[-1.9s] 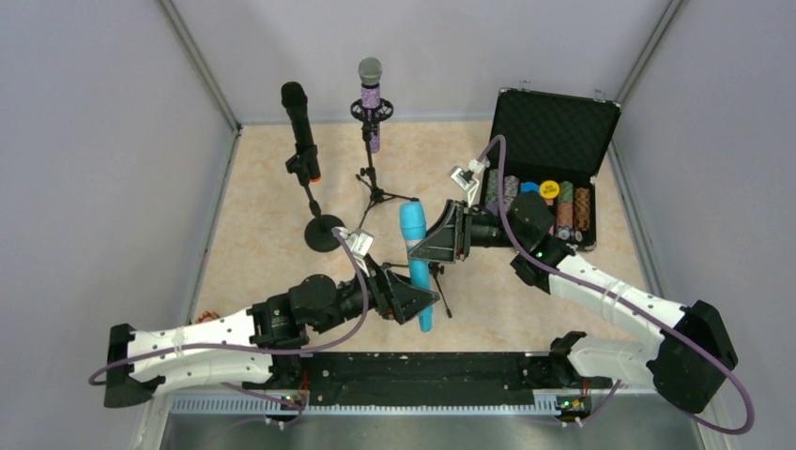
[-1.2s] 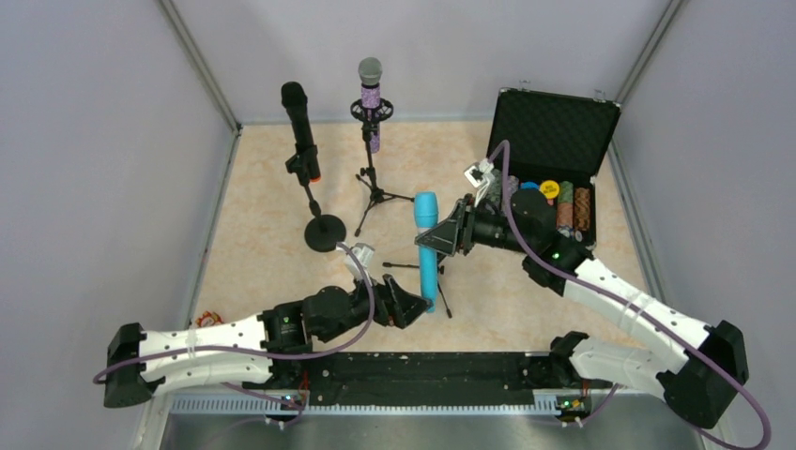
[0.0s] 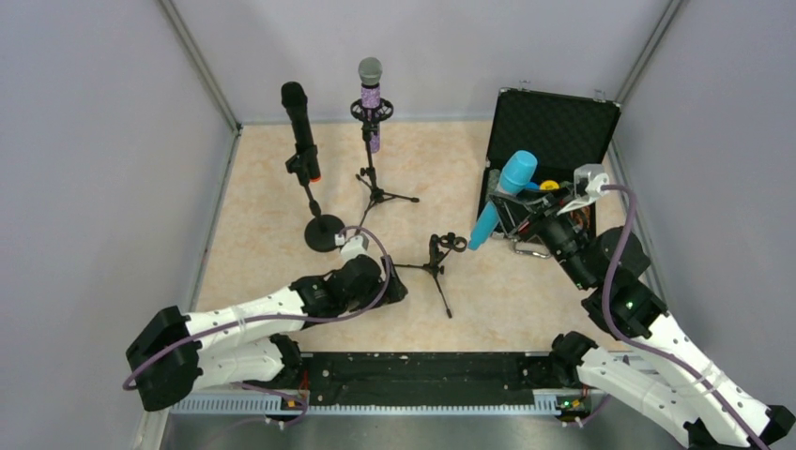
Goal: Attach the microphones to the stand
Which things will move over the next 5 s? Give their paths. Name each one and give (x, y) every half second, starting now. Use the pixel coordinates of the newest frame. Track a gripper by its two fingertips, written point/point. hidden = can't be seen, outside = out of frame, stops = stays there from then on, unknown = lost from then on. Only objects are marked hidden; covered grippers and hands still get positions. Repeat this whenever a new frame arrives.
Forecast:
blue microphone: (502, 199) (495, 198) (484, 198) (478, 203) (471, 208) (468, 210) (469, 211) (472, 212) stops
robot's left gripper: (374, 298)/(405, 290) (380, 241)/(415, 247) (388, 227)/(418, 246) (402, 230)/(428, 251) (408, 235)/(433, 256) stops
robot's right gripper: (491, 190)/(502, 185) (482, 190)/(493, 184) (468, 193)/(479, 183) (461, 201)/(471, 190) (458, 205)/(468, 195) (455, 209)/(465, 198) (457, 210)/(467, 200) (458, 212)/(468, 203) stops

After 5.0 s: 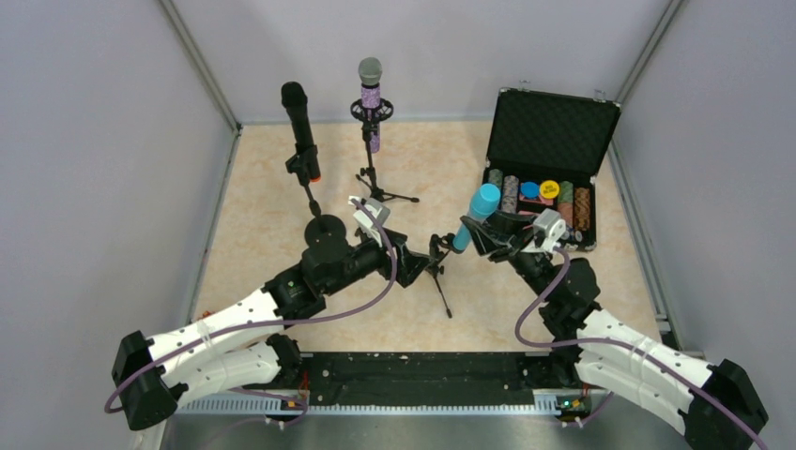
blue microphone: (476, 216) (477, 218) (477, 220) (476, 217) (476, 216) (476, 215) (474, 212) (467, 205) (461, 197) (459, 188) (457, 182)
robot's left gripper: (408, 238)/(433, 257) (407, 239)/(433, 257) (406, 240)/(433, 257) (404, 239)/(432, 260) (413, 233)/(437, 262) (426, 227)/(448, 253) (438, 233)/(447, 245) (439, 234)/(447, 245) (436, 230)/(443, 241) (441, 228)/(447, 239) (442, 224)/(448, 235)
robot's right gripper: (463, 215)/(473, 206) (463, 218)/(474, 208) (463, 218)/(473, 209) (447, 244)/(468, 224) (449, 253)/(473, 230) (445, 260)/(467, 241) (447, 261)/(470, 243) (449, 264)/(472, 245) (444, 270)/(466, 248) (437, 267)/(454, 248) (436, 265)/(442, 258)

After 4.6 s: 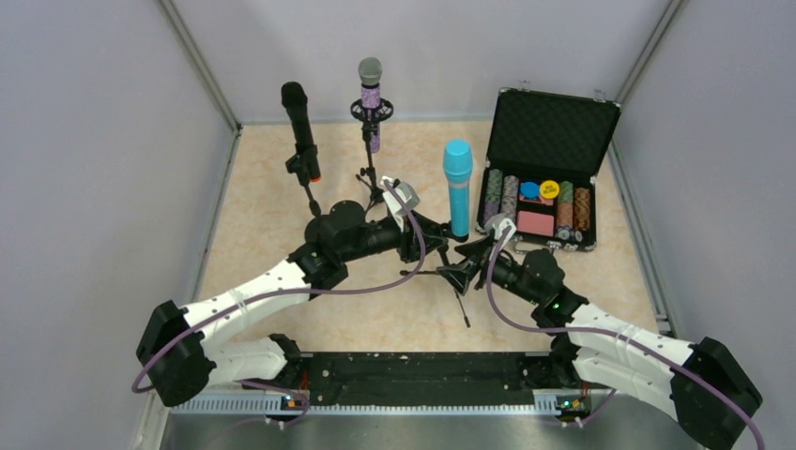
blue microphone: (459, 186) (457, 180) (454, 174) (438, 162) (441, 147) (448, 147) (446, 147) (442, 138) stops
small black tripod stand with clip: (443, 264) (441, 262) (438, 261) (435, 258) (434, 253) (433, 252) (432, 252) (433, 245) (430, 241) (425, 237) (418, 231)
robot's left gripper: (441, 228)/(448, 239) (441, 224)/(448, 234) (437, 220)/(445, 231) (426, 220)/(436, 227) (421, 205)/(434, 209) (426, 207)/(438, 214) (422, 205)/(434, 212) (422, 199)/(434, 206) (418, 195)/(431, 202) (414, 191)/(428, 198) (409, 187)/(422, 193)
robot's right gripper: (437, 267)/(453, 248) (436, 265)/(442, 258) (432, 262)/(439, 254) (428, 264)/(435, 256) (430, 263)/(438, 256) (430, 264)/(436, 259) (427, 266)/(432, 261) (426, 268)/(443, 253) (429, 264)/(454, 244) stops

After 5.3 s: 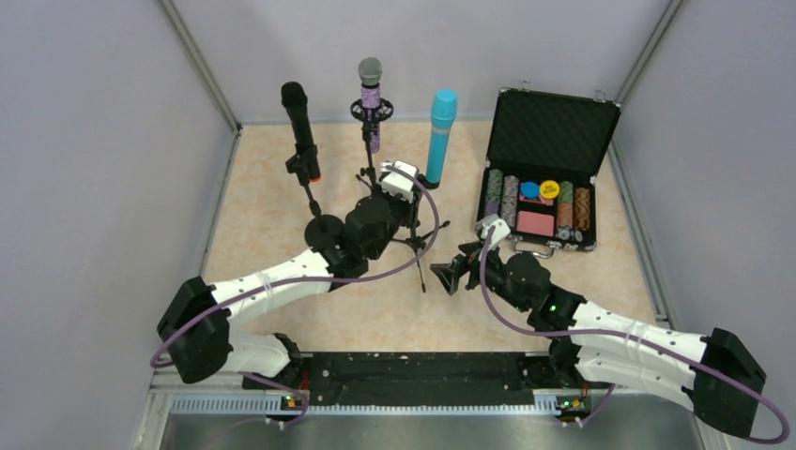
blue microphone: (440, 134) (441, 136) (448, 144) stops
robot's left gripper: (407, 185)/(420, 190) (408, 185)/(421, 191) (402, 178)/(431, 191) (393, 170)/(427, 184) (373, 210)/(406, 220) (325, 243)/(361, 246) (291, 234)/(328, 233) (287, 239)/(323, 240) (288, 217)/(321, 222) (288, 209)/(320, 213) (292, 211)/(324, 218)
robot's right gripper: (432, 264)/(458, 246) (433, 266)/(459, 248) (433, 266)/(459, 248) (433, 268)/(459, 250) (440, 260)/(465, 248) (483, 239)/(510, 241) (507, 229)/(542, 233) (528, 236)/(564, 240) (536, 220)/(574, 226) stops

